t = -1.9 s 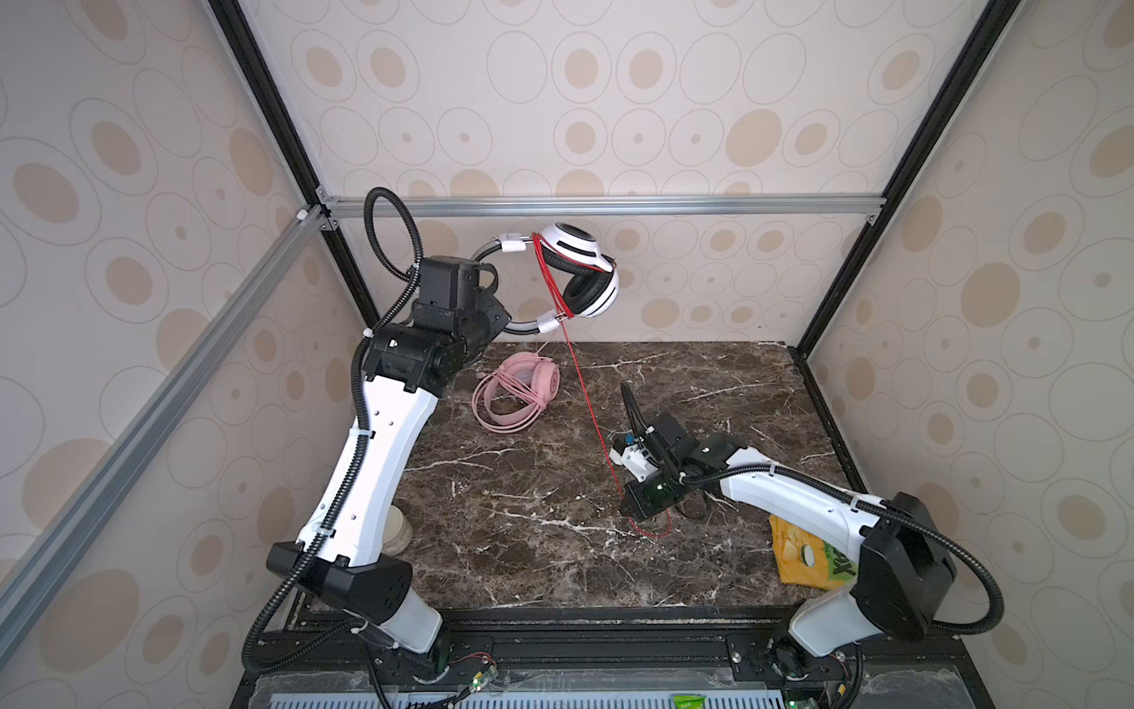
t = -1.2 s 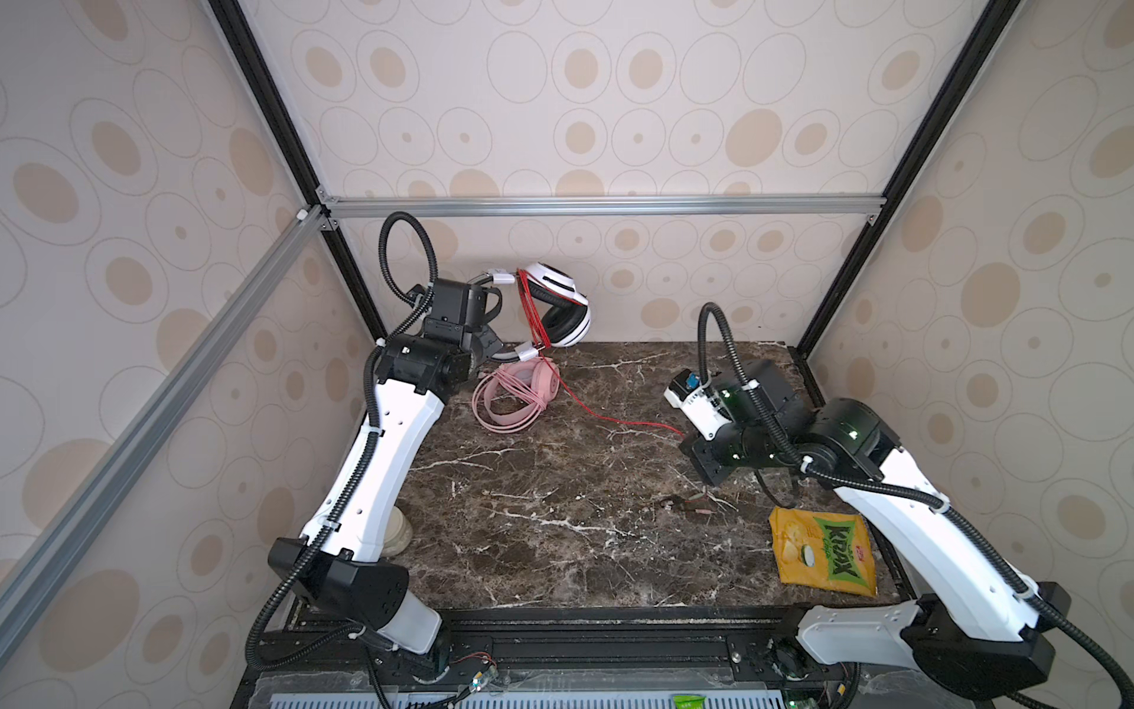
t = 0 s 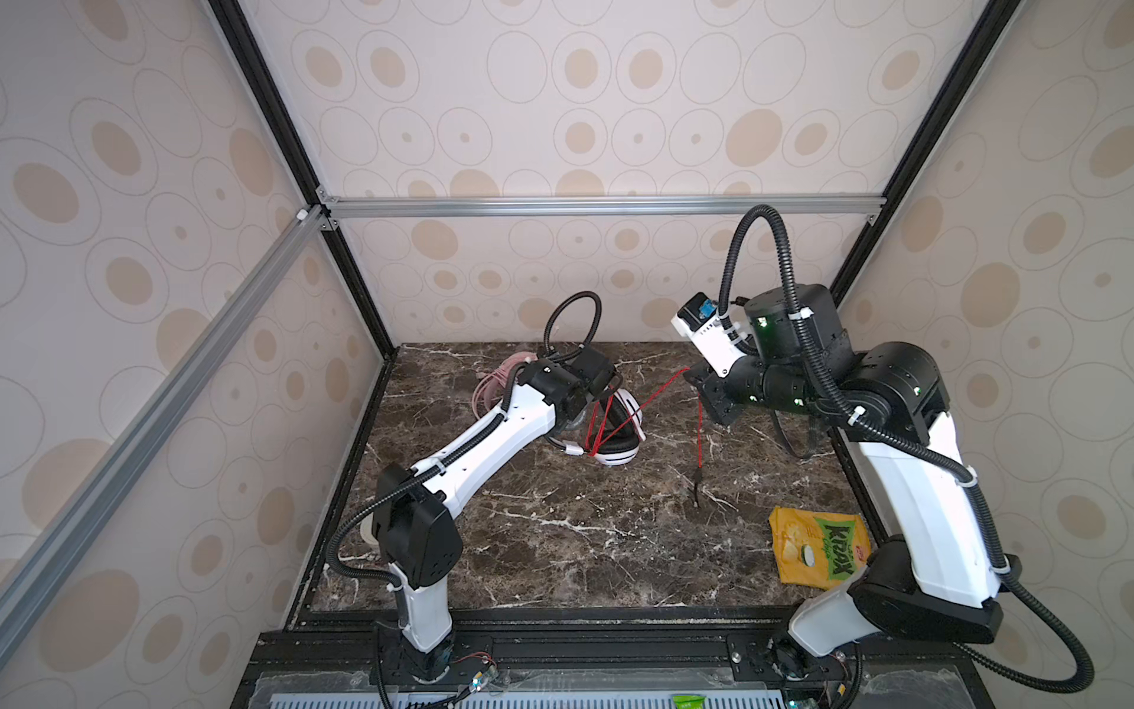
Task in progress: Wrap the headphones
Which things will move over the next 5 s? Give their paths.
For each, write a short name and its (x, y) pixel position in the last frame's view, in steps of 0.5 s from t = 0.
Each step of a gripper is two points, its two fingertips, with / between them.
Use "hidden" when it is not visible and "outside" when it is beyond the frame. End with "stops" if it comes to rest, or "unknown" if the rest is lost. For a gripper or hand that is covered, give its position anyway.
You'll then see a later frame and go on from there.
white and black headphones with red cable: (606, 424) (617, 440) (628, 451) (642, 455) (645, 442) (638, 411) (620, 360) (618, 356) (618, 349) stops
robot's left gripper: (536, 414)/(537, 414) (560, 418)/(562, 418) (566, 418)/(568, 418) (586, 429)/(588, 429) (587, 425)/(588, 426) (577, 396)/(579, 396) (557, 356)/(558, 356) (553, 352)/(554, 352) (551, 335)/(553, 334) stops
robot's right gripper: (684, 371)/(684, 370) (692, 357)/(692, 356) (706, 346)/(706, 345) (701, 346)/(702, 345) (697, 358)/(697, 358) (656, 386)/(656, 386) (647, 428)/(652, 428) (649, 452)/(662, 452) (618, 465)/(635, 463) (599, 443)/(613, 444) (593, 442)/(603, 444)

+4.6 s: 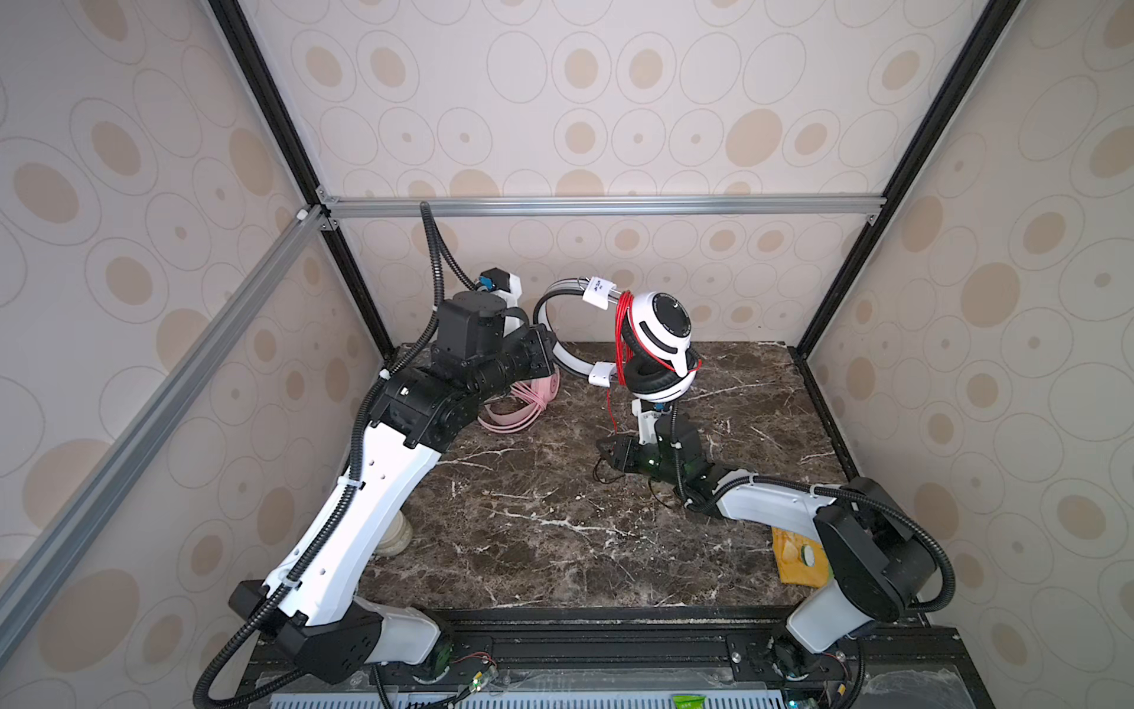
white and black headphones with red cable: (620, 342) (620, 342) (620, 342) (600, 324) (576, 298) (559, 347) (579, 417) (600, 464) (618, 478) (632, 482) (645, 450)
robot's left gripper: (552, 338)/(554, 337) (552, 338)/(554, 337) (552, 338)/(554, 338) (525, 313)/(527, 313) (506, 308)/(508, 307) (478, 356)/(480, 355) (515, 390)/(517, 390) (548, 423)/(549, 424) (565, 430)/(567, 432) (579, 437)/(580, 439) (589, 418)/(590, 419)
robot's right gripper: (598, 439)/(610, 441) (592, 445)/(601, 447) (599, 453)/(603, 454) (592, 472)/(595, 472) (581, 492)/(584, 490) (624, 455)/(627, 452) (650, 430)/(653, 426) (665, 440)/(667, 436) (677, 443)/(680, 440) (677, 453)/(679, 451) (669, 463)/(687, 452)

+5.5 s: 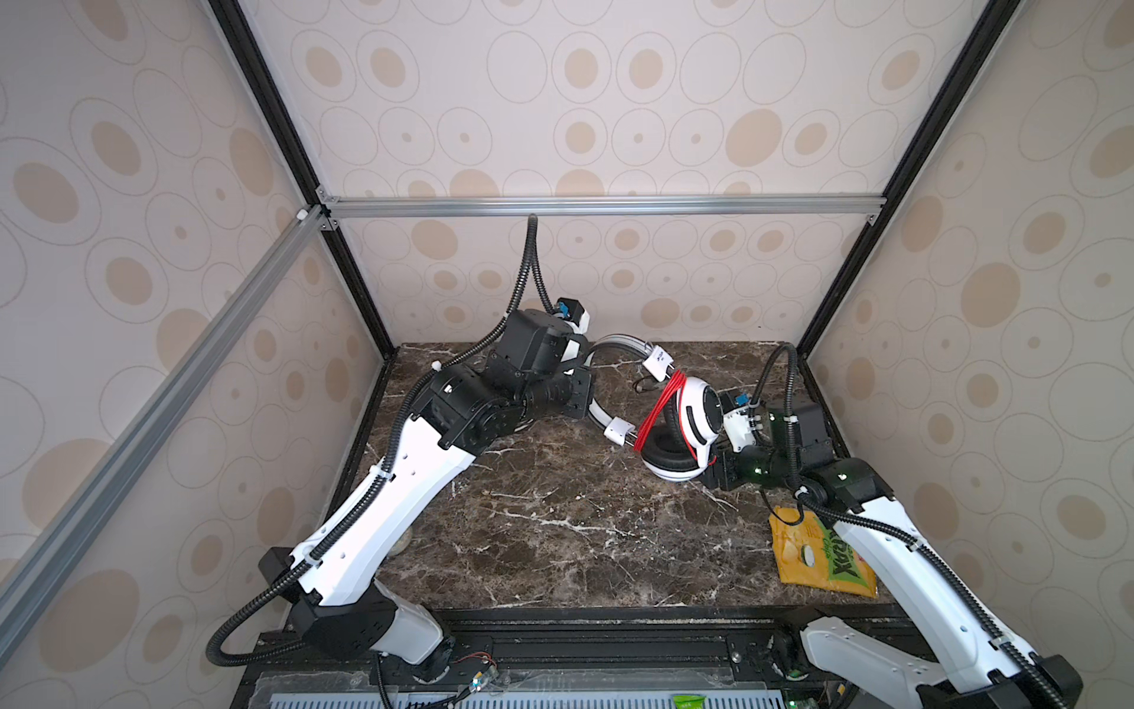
white and black headphones with red cable: (657, 409) (662, 400) (660, 380) (658, 366) (659, 360) (657, 350) (655, 342) (654, 339) (665, 343) (689, 359) (685, 379)
robot's left gripper: (587, 378)/(588, 379) (588, 381)/(590, 381) (577, 373)/(579, 372) (578, 370)/(580, 369) (583, 372)/(585, 372) (584, 376)/(585, 375) (585, 376)/(586, 375) (584, 372)/(585, 371) (586, 371)/(587, 370) (613, 357)/(614, 356) (620, 365)/(622, 365)
robot's right gripper: (681, 457)/(702, 449) (680, 459)/(701, 452) (675, 452)/(693, 443) (663, 454)/(681, 432) (654, 454)/(673, 426) (642, 435)/(663, 407) (627, 413)/(649, 390) (617, 405)/(632, 389) (648, 397)/(669, 387) (650, 413)/(668, 393) (642, 412)/(652, 393)

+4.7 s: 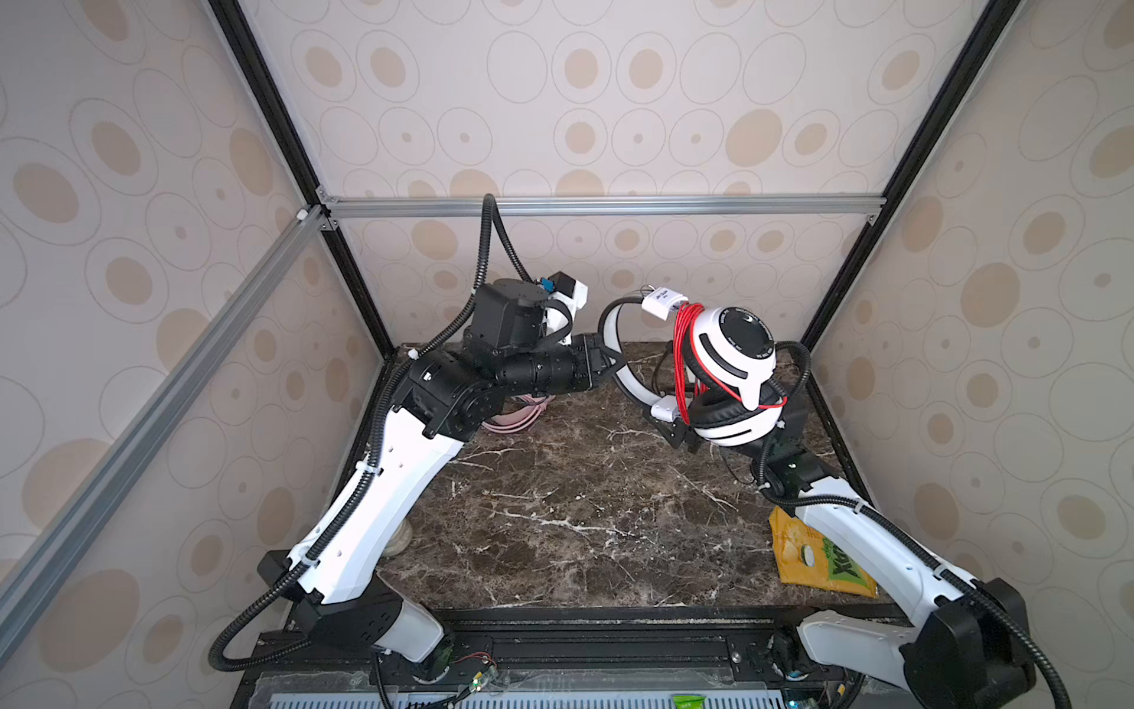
white and black headphones with red cable: (700, 369) (675, 387) (650, 405) (639, 412) (636, 418) (630, 430) (622, 427) (603, 403) (598, 396) stops
robot's left gripper: (621, 361)/(622, 361) (615, 363)/(617, 362) (588, 408)/(589, 408) (574, 407)/(576, 407) (576, 413)/(578, 412) (571, 418)/(572, 417) (558, 422)/(560, 422) (538, 404)/(540, 404) (532, 395)/(534, 395) (529, 398)/(531, 397) (530, 405)/(532, 404)
robot's right gripper: (645, 411)/(662, 390) (643, 412)/(651, 396) (661, 390)/(663, 389) (677, 373)/(678, 372) (655, 348)/(657, 346) (651, 367)/(676, 344) (664, 396)/(682, 365) (654, 404)/(664, 388) (641, 374)/(649, 385) (612, 379)/(620, 392) (588, 363)/(597, 375)

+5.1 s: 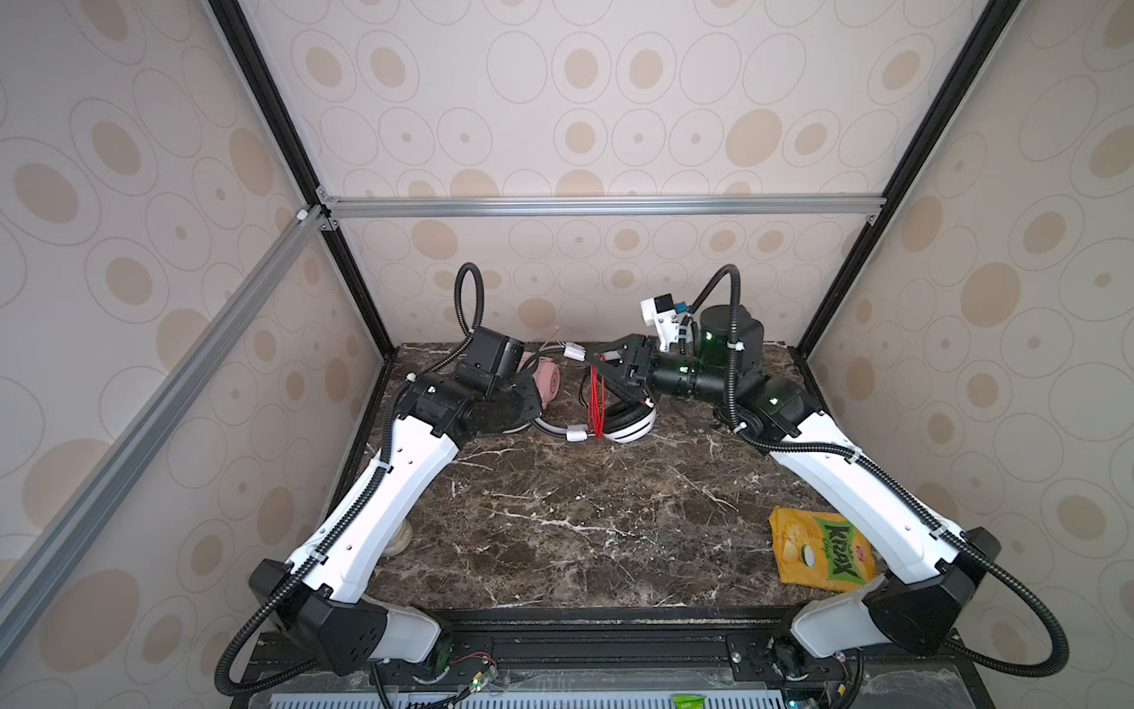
white and black headphones with red cable: (595, 392) (599, 392) (604, 367) (608, 361) (616, 348) (626, 349) (629, 348) (615, 350) (607, 365) (603, 412) (609, 433)
robot's left gripper: (530, 406)/(532, 406) (531, 405)/(532, 404) (540, 384)/(542, 383) (543, 381)/(545, 381) (555, 376)/(557, 375) (569, 378)/(570, 377) (569, 377)/(571, 376) (557, 373)/(559, 372) (547, 392)/(548, 391) (544, 438)/(545, 437) (557, 457)/(558, 456)
robot's right gripper: (586, 352)/(595, 363) (705, 326)/(715, 338) (657, 428)/(672, 420) (619, 426)/(633, 401) (621, 397)/(641, 372) (624, 383)/(637, 368) (629, 378)/(631, 375) (631, 421)/(633, 417) (643, 440)/(645, 437) (638, 471)/(640, 468) (642, 474)/(644, 472)

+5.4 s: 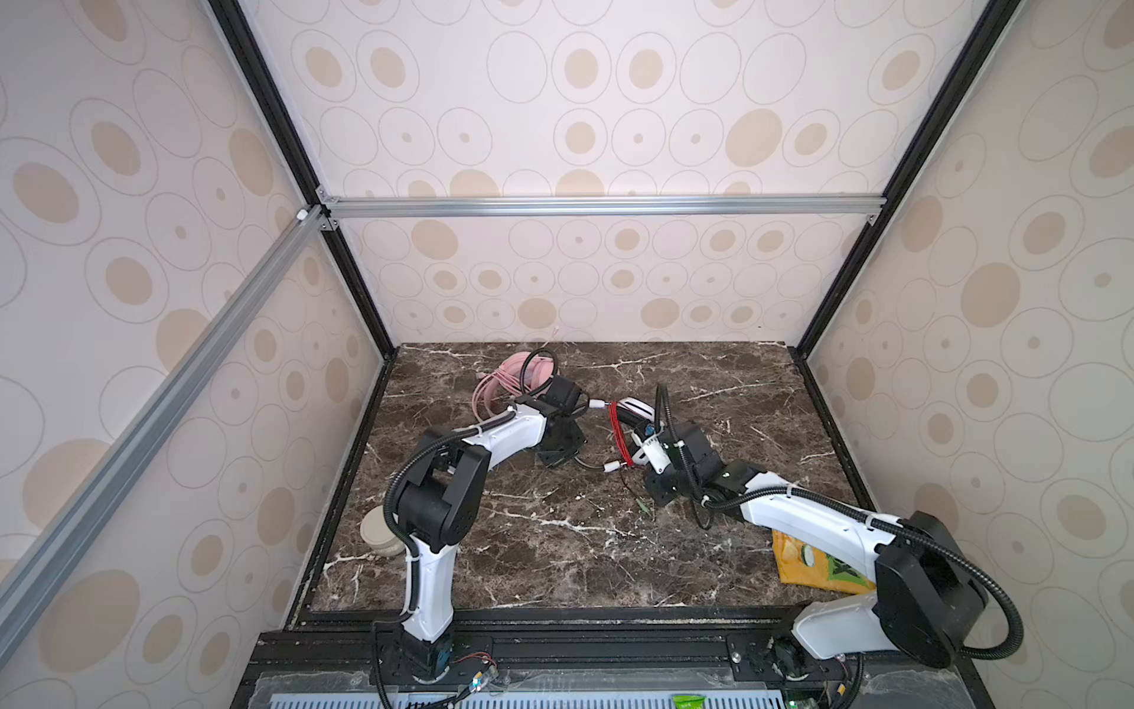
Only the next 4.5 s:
robot's left gripper: (570, 454)/(571, 453) (579, 446)/(581, 445) (576, 449)/(589, 444) (556, 421)/(596, 407) (505, 476)/(544, 459) (459, 460)/(502, 445) (397, 482)/(446, 458) (386, 492)/(432, 464) (384, 481)/(430, 456) (407, 444)/(453, 433)
robot's right gripper: (644, 470)/(646, 468) (645, 466)/(649, 464) (645, 468)/(653, 463) (639, 474)/(668, 458) (650, 481)/(691, 460) (671, 481)/(717, 463) (708, 475)/(760, 464) (729, 467)/(777, 466) (711, 457)/(755, 452) (728, 436)/(772, 439)

